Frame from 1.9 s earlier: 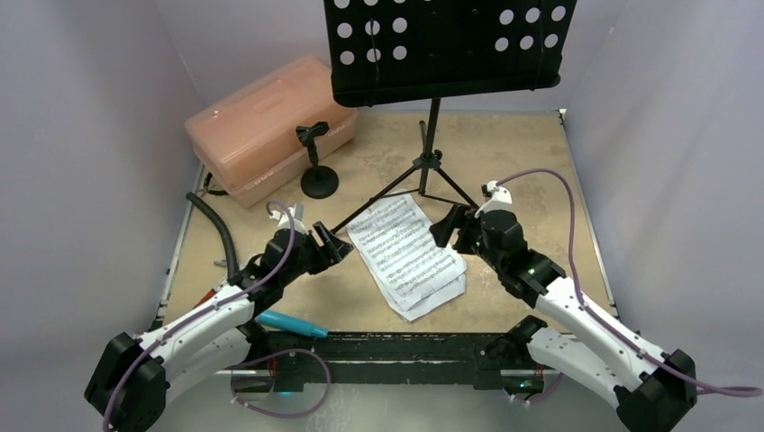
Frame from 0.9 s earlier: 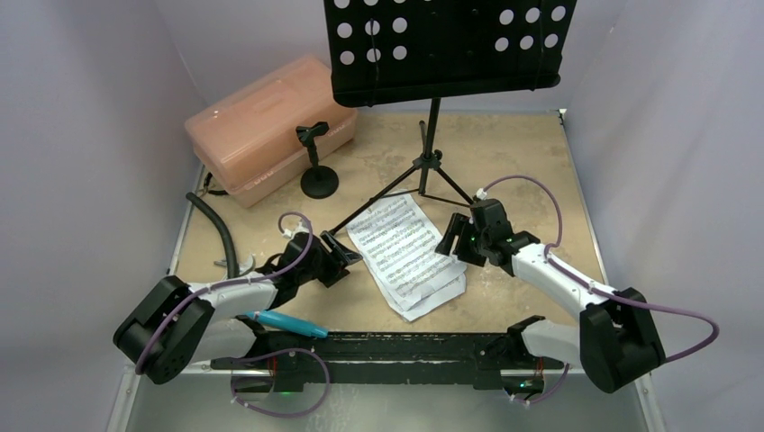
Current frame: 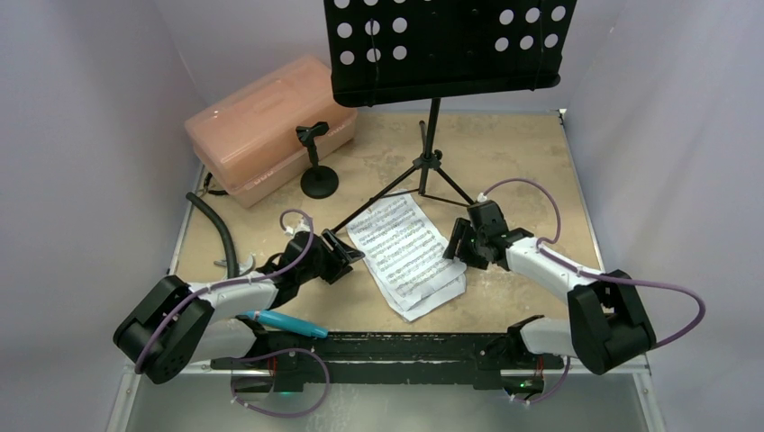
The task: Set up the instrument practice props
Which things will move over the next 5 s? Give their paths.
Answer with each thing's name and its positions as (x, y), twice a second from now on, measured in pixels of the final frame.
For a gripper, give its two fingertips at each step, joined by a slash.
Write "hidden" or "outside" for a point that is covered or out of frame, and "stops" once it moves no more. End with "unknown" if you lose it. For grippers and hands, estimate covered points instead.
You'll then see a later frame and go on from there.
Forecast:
sheet music page: (405, 252) (398, 250) (391, 256) (386, 266) (384, 270) (384, 270) (385, 269) (385, 266) (385, 265) (390, 262) (393, 258)
left gripper: (364, 255)/(352, 270) (364, 253)/(352, 266) (359, 255)/(347, 268) (350, 262)/(338, 275) (349, 266)/(336, 279) (354, 265)/(339, 279) (360, 261)/(344, 275) (365, 257)/(349, 271) (366, 260)/(352, 270) (369, 266)/(359, 270) (376, 259)/(369, 261)
right gripper: (444, 258)/(463, 263) (444, 260)/(455, 263) (441, 269)/(448, 269) (435, 277)/(448, 278) (428, 272)/(441, 272) (420, 263)/(430, 262) (413, 267)/(426, 267) (410, 270)/(423, 270) (409, 268)/(423, 269) (412, 253)/(426, 256) (415, 238)/(430, 243)

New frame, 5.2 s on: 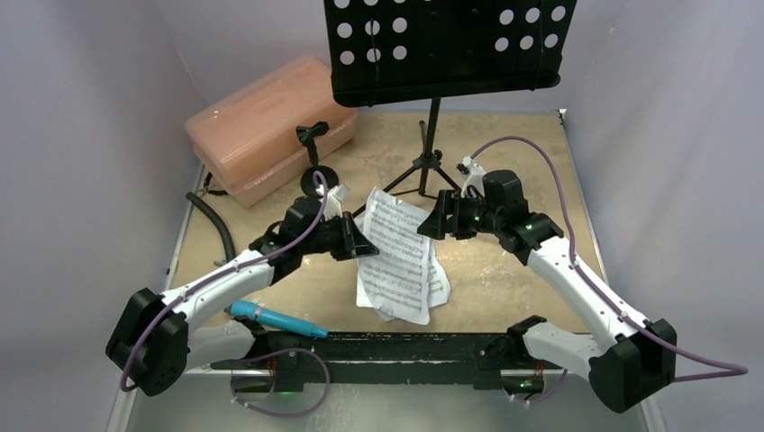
sheet music page: (394, 255) (379, 223) (370, 207) (378, 206) (390, 206) (397, 207) (399, 208) (406, 202) (414, 198) (412, 198) (403, 200)
left gripper: (380, 252)/(374, 253) (372, 225)/(367, 227) (360, 213)/(357, 215) (365, 215)/(361, 218) (368, 219)/(364, 221) (369, 219)/(366, 221) (371, 217)/(363, 215) (373, 215)/(355, 203) (380, 219)/(358, 198) (389, 216)/(374, 203) (387, 211)/(380, 210)
right gripper: (417, 232)/(432, 237) (414, 222)/(432, 231) (412, 229)/(429, 237) (406, 227)/(422, 233) (407, 219)/(417, 223) (409, 213)/(415, 217) (411, 210)/(416, 213) (418, 208)/(422, 212) (426, 206)/(430, 209) (426, 206)/(430, 209) (423, 203)/(436, 198)

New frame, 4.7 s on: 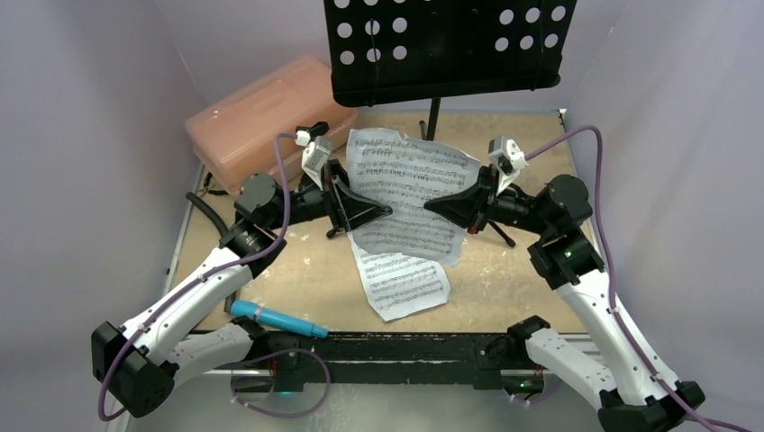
sheet music page: (409, 197) (398, 203) (389, 208) (388, 206) (390, 163) (386, 109) (382, 56) (391, 47) (400, 44) (410, 41) (420, 36)
left gripper: (393, 210)/(384, 208) (382, 212)/(376, 211) (375, 215)/(370, 216) (375, 213)/(370, 215) (377, 173)/(373, 176) (375, 125)/(371, 128) (374, 77)/(369, 81) (383, 60)/(378, 63) (389, 47)/(385, 50) (395, 32)/(391, 36) (401, 21)/(396, 25)
right gripper: (424, 204)/(429, 208) (423, 203)/(442, 190) (425, 198)/(450, 176) (432, 183)/(453, 159) (445, 142)/(473, 119) (463, 106)/(499, 89) (481, 71)/(525, 60) (461, 64)/(496, 47) (469, 52)/(499, 36) (503, 42)/(529, 35) (524, 44)/(546, 39)

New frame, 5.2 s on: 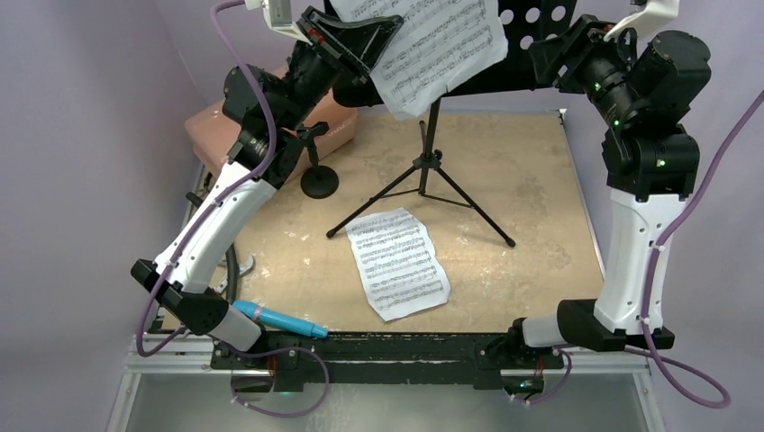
sheet music page: (424, 33) (430, 29) (434, 26) (438, 22) (444, 19) (452, 16) (459, 14) (468, 17) (477, 24) (482, 25) (496, 30)
left gripper: (403, 18)/(399, 23) (409, 14)/(405, 19) (415, 10)/(410, 14) (420, 4)/(415, 9) (427, 0)/(421, 4) (430, 0)/(424, 3) (433, 0)/(427, 3) (443, 3)/(438, 7) (459, 10)/(454, 15) (463, 14)/(458, 18) (440, 4)/(427, 1)
right gripper: (529, 47)/(548, 41) (526, 43)/(541, 38) (527, 39)/(538, 36) (530, 38)/(536, 36) (527, 41)/(533, 39) (525, 44)/(529, 42) (522, 46)/(527, 43) (518, 47)/(523, 46) stops

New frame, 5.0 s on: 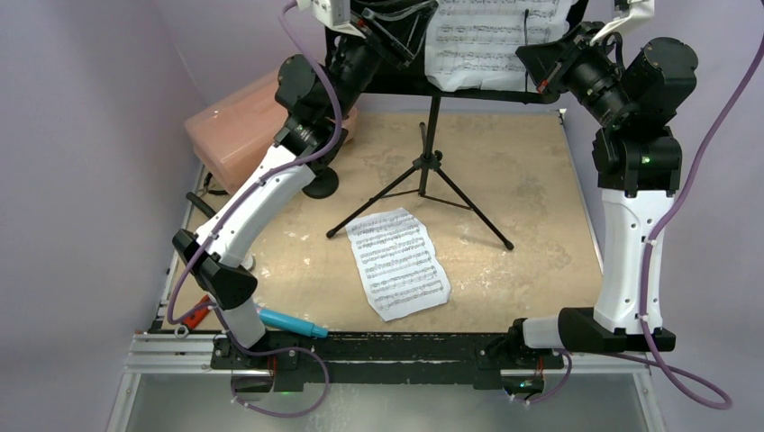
sheet music page: (497, 30) (497, 30) (497, 30) (497, 30) (492, 31) (488, 32) (486, 33) (497, 34) (513, 36) stops
left gripper: (438, 4)/(425, 0) (438, 7)/(425, 1) (441, 13)/(428, 7) (455, 22)/(441, 18) (453, 26)/(431, 19) (450, 30)/(423, 22) (443, 32)/(419, 28) (450, 35)/(428, 32) (464, 36)/(442, 31) (460, 38)/(435, 29) (451, 41)/(421, 27)
right gripper: (516, 50)/(521, 48) (516, 50)/(521, 48) (513, 50)/(518, 48) (513, 50)/(518, 48) (513, 50)/(517, 48) (512, 50)/(516, 48) (510, 51)/(515, 49) (510, 51)/(514, 49) (510, 51)/(514, 49) (509, 47)/(521, 44) (509, 40)/(533, 36)

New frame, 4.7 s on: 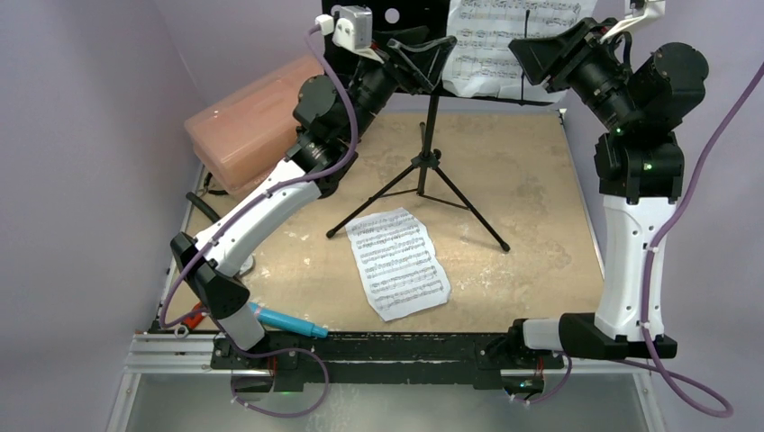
left gripper: (456, 39)/(429, 29) (447, 42)/(414, 25) (417, 52)/(386, 39) (354, 59)/(318, 60) (340, 68)/(313, 68) (342, 68)/(314, 65) (330, 89)/(295, 88) (321, 147)/(280, 141) (341, 215)/(313, 191) (368, 263)/(349, 225) (383, 259)/(360, 222)
right gripper: (509, 44)/(525, 41) (510, 37)/(541, 31) (509, 37)/(541, 31) (506, 37)/(538, 31) (505, 38)/(537, 31) (500, 44)/(531, 33) (485, 88)/(509, 68) (466, 162)/(482, 136) (455, 204)/(472, 195) (447, 238)/(467, 243) (437, 261)/(457, 267)

